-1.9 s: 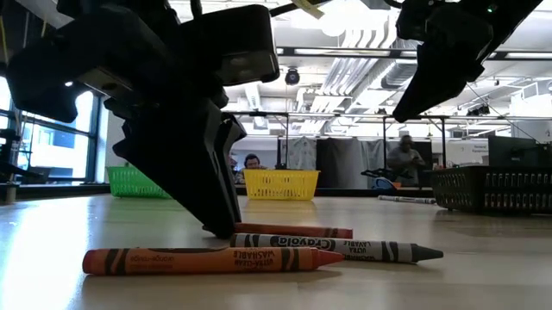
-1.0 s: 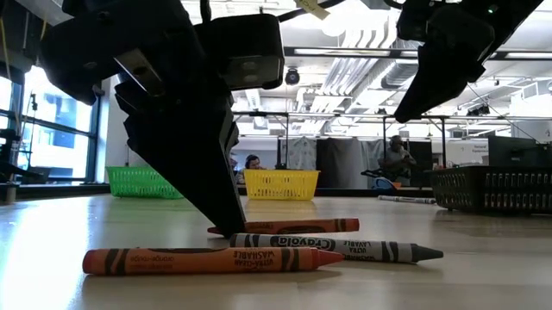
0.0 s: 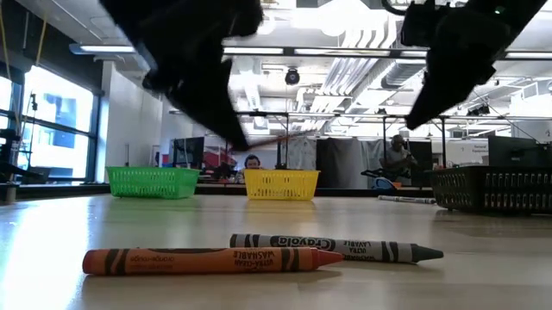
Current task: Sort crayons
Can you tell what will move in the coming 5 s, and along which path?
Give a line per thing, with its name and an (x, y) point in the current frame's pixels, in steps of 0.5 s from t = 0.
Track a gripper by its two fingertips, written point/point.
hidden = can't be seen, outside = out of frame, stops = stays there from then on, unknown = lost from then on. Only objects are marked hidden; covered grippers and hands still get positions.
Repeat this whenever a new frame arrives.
orange crayon: (273, 140) (274, 57) (267, 14) (306, 9) hidden hidden hidden hidden (429, 91) (493, 148) hidden
robot's left gripper: (247, 148)/(247, 148) (258, 65)/(258, 65) (257, 22)/(257, 22) (303, 29)/(303, 29) (314, 22)/(314, 22) (333, 11)/(333, 11) (338, 13)/(338, 13) (335, 14)/(342, 9) (328, 19)/(342, 8) stops
robot's right gripper: (409, 124)/(409, 127) (367, 55)/(369, 60) (365, 9)/(366, 23) (352, 8)/(354, 22) outside/(343, 9) outside/(340, 4) outside (338, 9)/(338, 10) (424, 113)/(425, 113) (497, 165)/(498, 166) (508, 169)/(509, 170)

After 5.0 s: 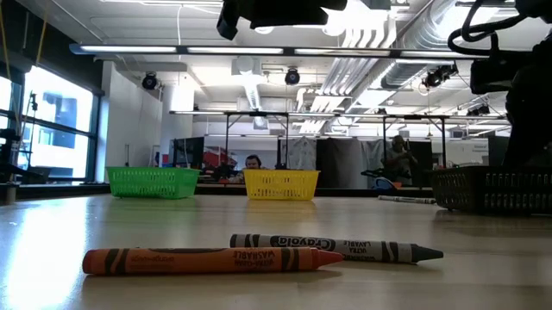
gray crayon: (336, 248) (336, 248) (336, 248) (336, 248) (336, 248) (335, 247) (332, 244) (320, 223) (303, 191) (285, 158) (289, 119)
robot's left gripper: (327, 18)/(342, 6) (336, 30)/(349, 17) (277, 119)/(282, 98) (307, 182)/(316, 169) (327, 217)/(333, 216) (307, 232)/(309, 234) (268, 247)/(265, 255) (257, 280)/(257, 280) (262, 235)/(262, 235) (258, 160)/(258, 160) (273, 117)/(273, 117)
robot's right gripper: (508, 169)/(509, 170) (492, 125)/(490, 131) (491, 96)/(482, 107) outside outside/(549, 88) outside/(547, 88) outside/(547, 89) outside/(546, 89) outside/(550, 94) outside outside

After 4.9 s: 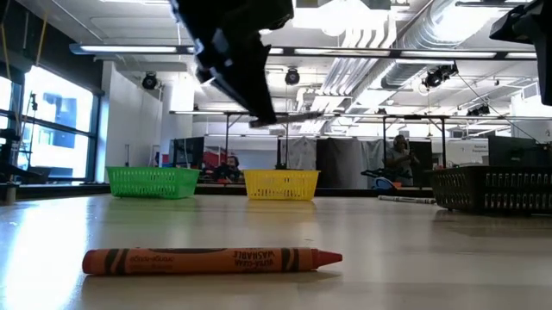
gray crayon: (286, 119) (298, 121) (283, 133) (277, 144) (277, 158) (278, 165) hidden hidden hidden hidden hidden
orange crayon: (211, 261) (211, 261) (211, 261) (211, 261) (211, 261) (211, 261) (211, 261) (211, 261) (211, 261) (227, 241) (254, 209)
robot's left gripper: (270, 122)/(270, 122) (288, 122)/(288, 122) (274, 134)/(274, 134) (272, 146)/(272, 146) (271, 158)/(271, 158) (273, 164)/(273, 164) (271, 164)/(276, 164) (297, 133)/(300, 126) (213, 142)/(208, 132) (173, 269)/(158, 278) outside
robot's right gripper: outside outside outside/(549, 106) outside/(547, 105) outside/(547, 105) outside/(547, 105) outside/(547, 105) outside/(549, 103) stops

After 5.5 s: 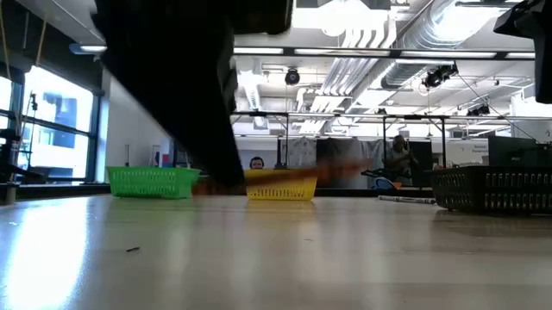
robot's left gripper: (234, 188)/(234, 188) (314, 44)/(314, 44) outside outside outside outside outside outside outside outside outside
robot's right gripper: outside/(550, 102) (500, 31)/(497, 34) outside outside (379, 40)/(386, 42) (248, 98)/(253, 100) outside/(231, 4) outside outside outside outside

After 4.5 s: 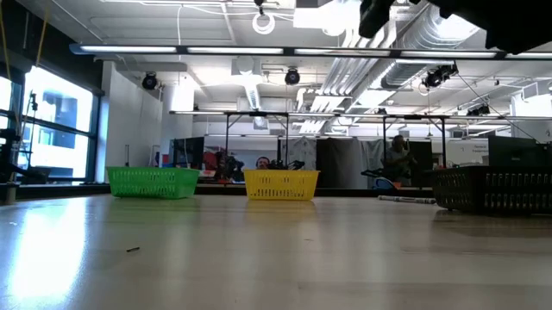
orange crayon: hidden hidden hidden hidden hidden hidden (408, 69) (486, 134) (509, 144) hidden hidden
robot's left gripper: outside outside outside outside (341, 4)/(341, 4) (343, 7)/(349, 2) (342, 9)/outside (342, 9)/outside (342, 9)/outside (340, 13)/(355, 1) (322, 28)/(334, 22)
robot's right gripper: outside outside outside outside outside outside (384, 67)/(384, 67) (458, 143)/(458, 143) (480, 152)/(481, 153) (482, 142)/(483, 144) (424, 88)/(425, 90)

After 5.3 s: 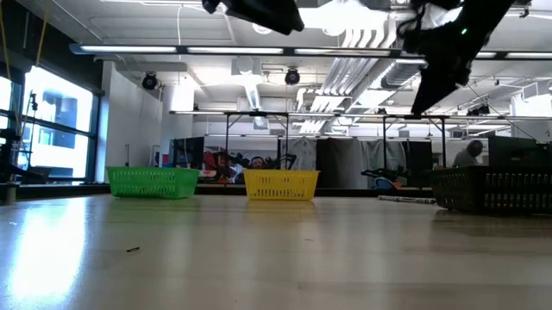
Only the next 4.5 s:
gray crayon: (398, 199) (398, 199) (398, 199) (398, 199) (395, 199) (371, 198) (366, 198) (366, 198) (357, 185) (348, 171)
robot's left gripper: (291, 32)/(301, 29) (243, 70)/(249, 73) (221, 91)/(226, 96) (222, 90)/(229, 94) (223, 89)/(229, 93) (223, 89)/(229, 93) (222, 89)/(229, 94) (222, 90)/(229, 94) (223, 90)/(229, 94) (213, 92)/(218, 97)
robot's right gripper: (414, 113)/(416, 113) (391, 156)/(394, 155) (393, 181)/(395, 181) (390, 181)/(395, 180) (390, 196)/(397, 194) (377, 188)/(384, 187) (359, 182)/(365, 181) (364, 202)/(370, 201) (367, 202)/(367, 202) (330, 162)/(330, 162)

